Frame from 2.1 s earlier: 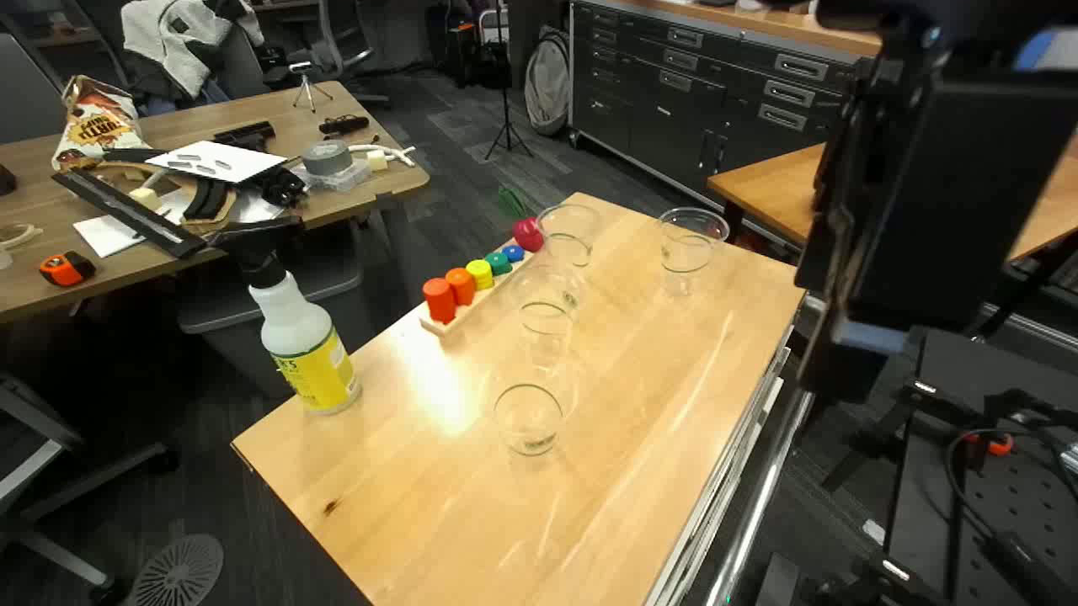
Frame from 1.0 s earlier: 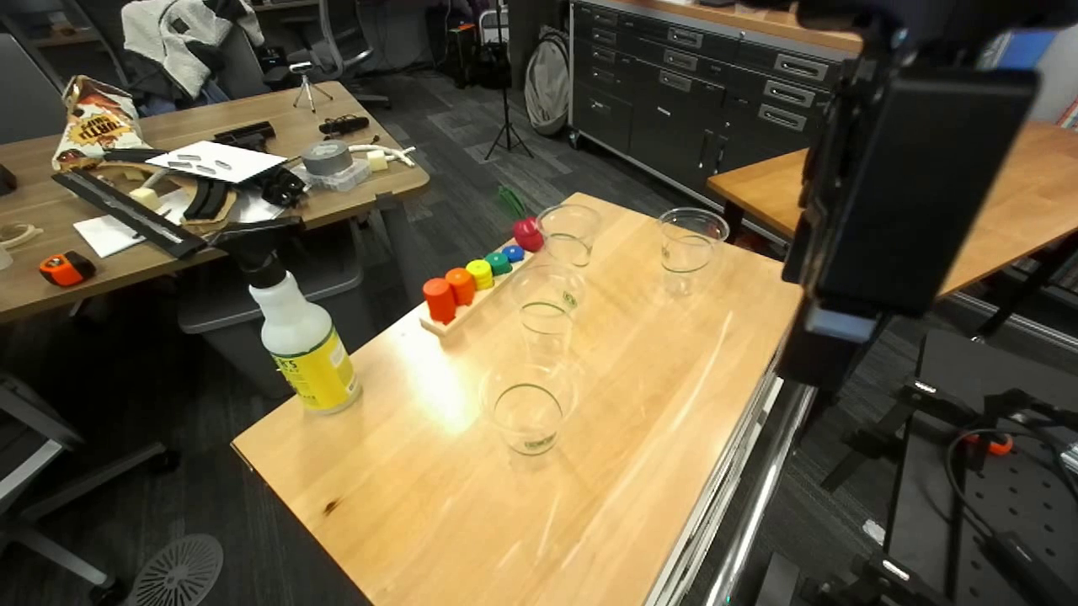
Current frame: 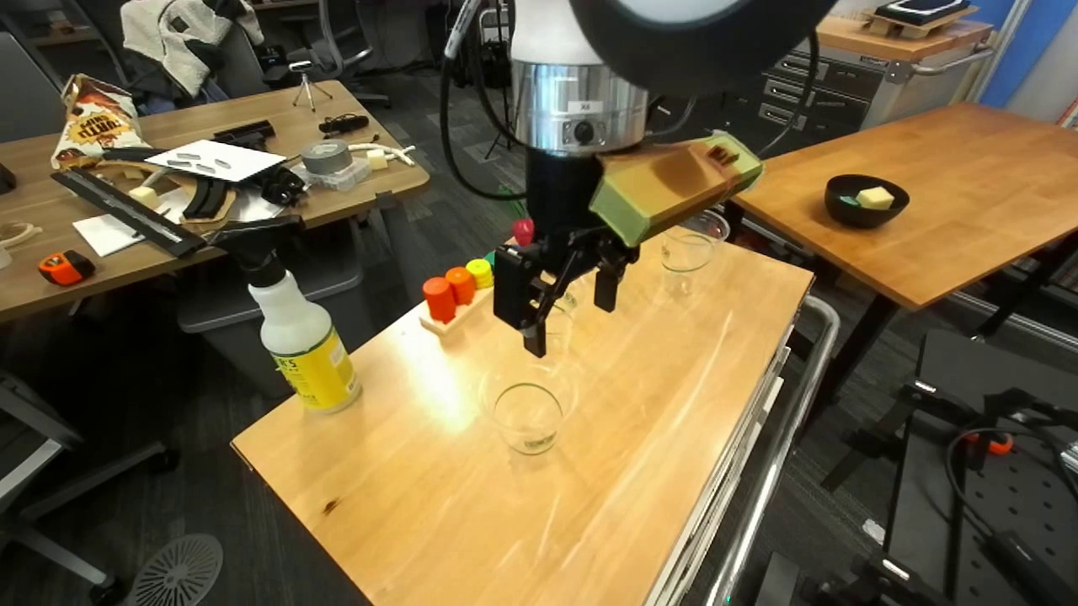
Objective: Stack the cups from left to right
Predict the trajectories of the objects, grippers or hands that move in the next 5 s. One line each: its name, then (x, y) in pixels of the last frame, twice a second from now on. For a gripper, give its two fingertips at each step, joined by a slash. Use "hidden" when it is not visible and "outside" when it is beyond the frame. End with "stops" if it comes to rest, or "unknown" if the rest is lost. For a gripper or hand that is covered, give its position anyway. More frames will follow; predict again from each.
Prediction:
clear plastic cup: (529, 412) (529, 412) (530, 401) (517, 366) (494, 318) (497, 224) (527, 219) (551, 288) (559, 303) (567, 311) (568, 311)
clear plastic cup: (546, 315) (546, 315) (546, 315) (546, 315) (546, 315) (546, 315) (546, 315) (554, 316) (561, 316) stops
gripper: (602, 312)/(539, 355) (594, 338)/(534, 380) (575, 370)/(547, 390) (553, 384)/(550, 386) (535, 351)/(531, 353) (537, 228)/(531, 229) (564, 223)/(560, 223) (585, 278)/(580, 278) (592, 286)/(570, 289) (604, 260)/(544, 267) (614, 260)/(550, 271)

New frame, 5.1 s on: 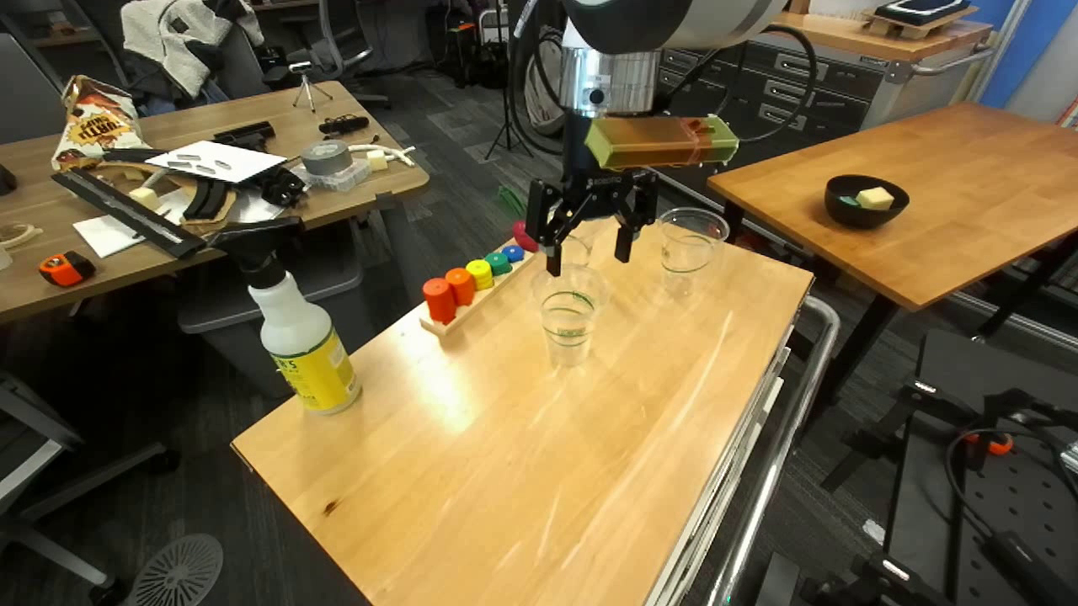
clear plastic cup: (568, 311) (565, 311) (563, 311) (557, 291) (545, 230) (539, 173) (553, 157) (561, 180) (567, 203) (570, 230) (571, 239)
clear plastic cup: (568, 320) (566, 320) (564, 320) (558, 300) (545, 241) (537, 184) (552, 167) (561, 189) (567, 210) (570, 236) (571, 244)
gripper: (619, 264)/(556, 278) (633, 289)/(576, 307) (610, 302)/(588, 309) (592, 305)/(588, 306) (576, 278)/(571, 278) (578, 165)/(573, 164) (591, 155)/(586, 153) (594, 175)/(589, 174) (603, 197)/(598, 197) (610, 202)/(587, 198) (623, 194)/(566, 184)

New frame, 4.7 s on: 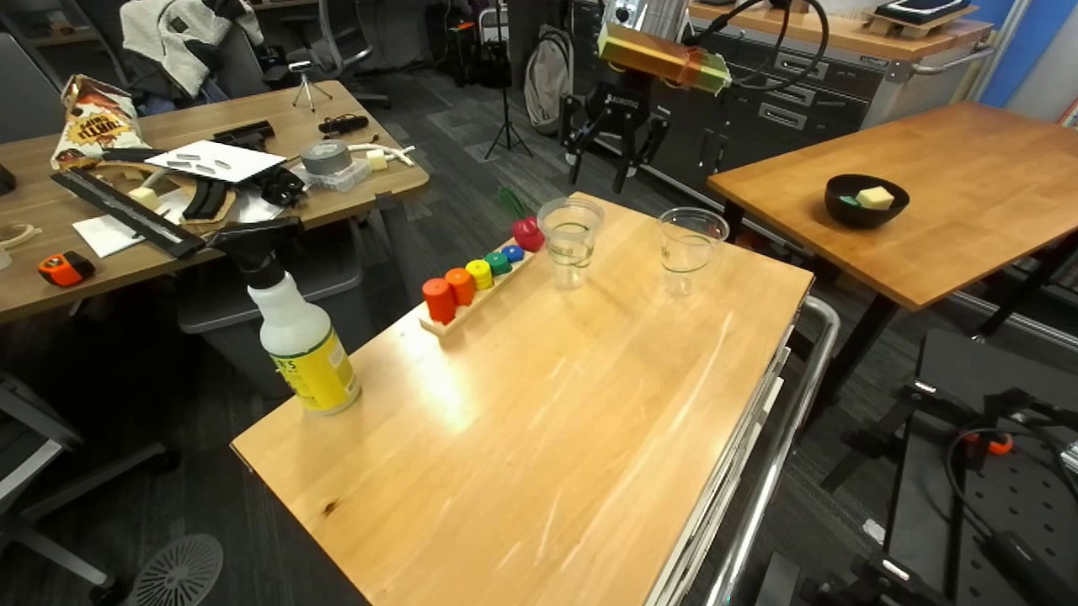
clear plastic cup: (571, 239) (571, 239) (571, 239) (570, 242) (580, 212) (593, 174) (606, 136) (701, 131) (741, 146) (746, 158) (724, 156)
clear plastic cup: (571, 244) (571, 244) (571, 244) (570, 245) (579, 216) (592, 180) (605, 143) (698, 138) (738, 153) (743, 165) (721, 163)
clear plastic cup: (571, 247) (571, 247) (571, 247) (570, 250) (579, 221) (591, 185) (603, 148) (695, 146) (735, 160) (740, 170) (719, 168)
gripper: (615, 196)/(575, 189) (624, 203)/(564, 193) (628, 244)/(570, 238) (613, 250)/(585, 248) (592, 246)/(588, 246) (585, 220)/(580, 219) (639, 145)/(634, 144) (741, 138)/(735, 137) (782, 150)/(777, 149) (783, 164)/(778, 163) (757, 164)/(753, 163)

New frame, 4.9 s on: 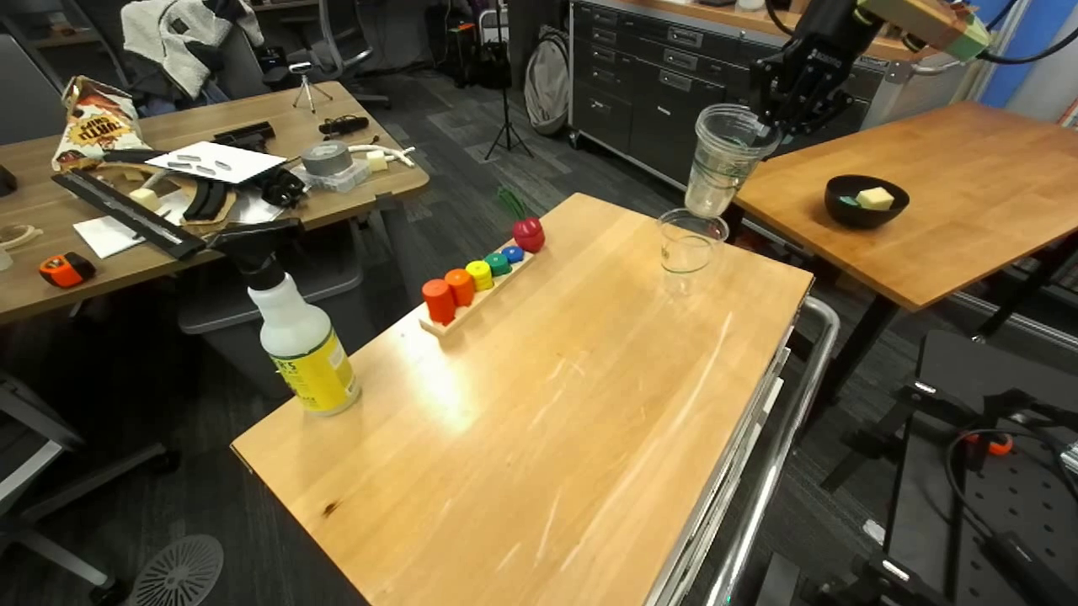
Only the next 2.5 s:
clear plastic cup: (726, 155) (709, 166) (703, 182) (699, 198) (696, 216) (697, 243)
clear plastic cup: (723, 162) (707, 173) (701, 189) (696, 205) (693, 222) (695, 249)
clear plastic cup: (721, 167) (704, 178) (698, 194) (694, 210) (691, 227) (693, 253)
gripper: (760, 164)/(756, 163) (741, 172)/(737, 171) (728, 202)/(723, 201) (724, 212)/(720, 211) (731, 217)/(727, 216) (742, 229)/(732, 227)

